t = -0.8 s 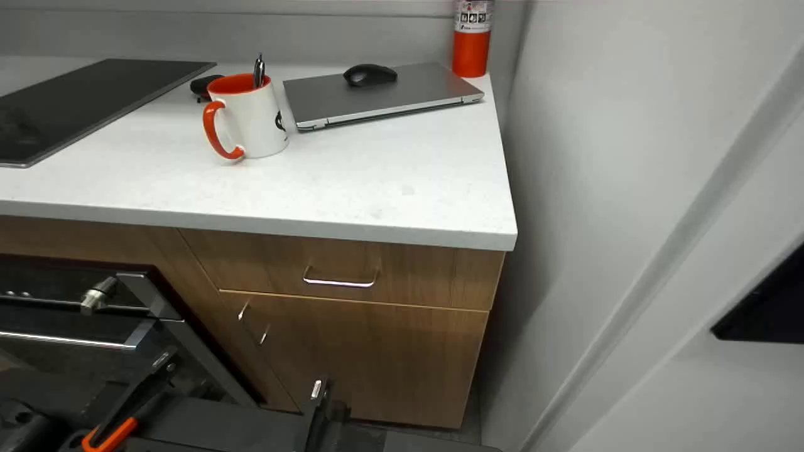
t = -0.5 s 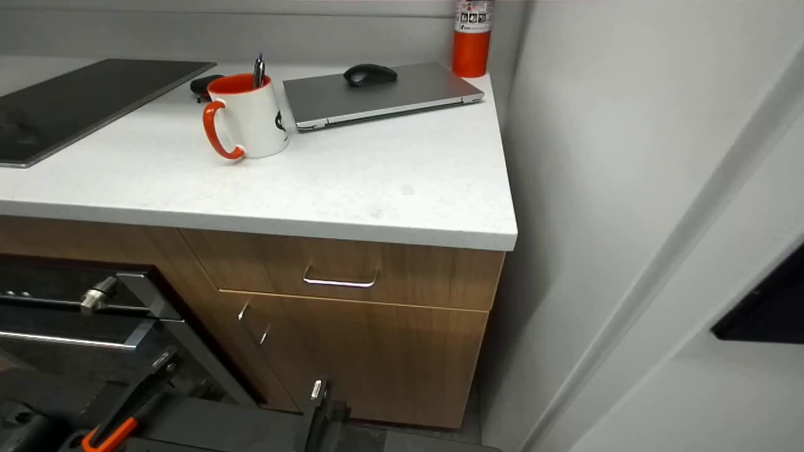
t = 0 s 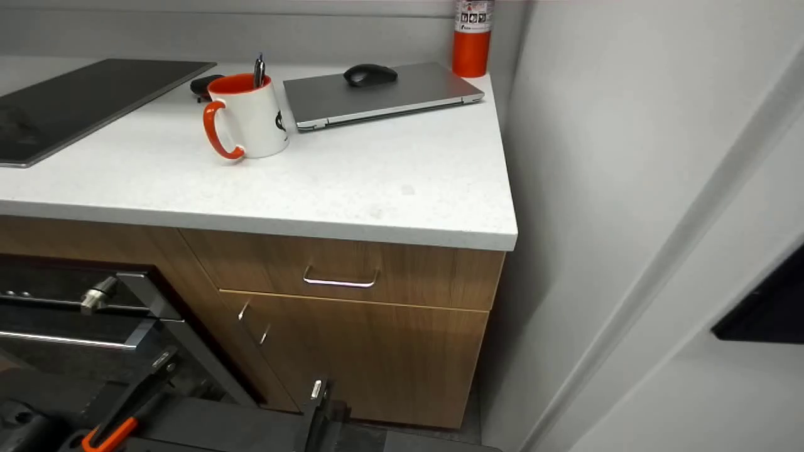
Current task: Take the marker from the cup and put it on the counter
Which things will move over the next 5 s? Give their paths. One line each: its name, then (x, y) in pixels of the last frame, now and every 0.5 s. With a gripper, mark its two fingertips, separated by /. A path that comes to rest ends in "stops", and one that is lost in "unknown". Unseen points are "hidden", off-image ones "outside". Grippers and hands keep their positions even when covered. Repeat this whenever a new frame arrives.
black marker: (258, 98) (258, 98) (258, 98) (258, 98) (258, 98) (255, 98) (251, 97) (246, 76) (266, 48) (302, 73) (341, 130)
black robot gripper: outside outside (210, 16)/(283, 26) (213, 38)/(282, 49) (215, 56)/(279, 67) (226, 65)/(268, 72) (240, 69)/(258, 71) (242, 42)/(253, 43) outside outside (349, 118)/(361, 114)

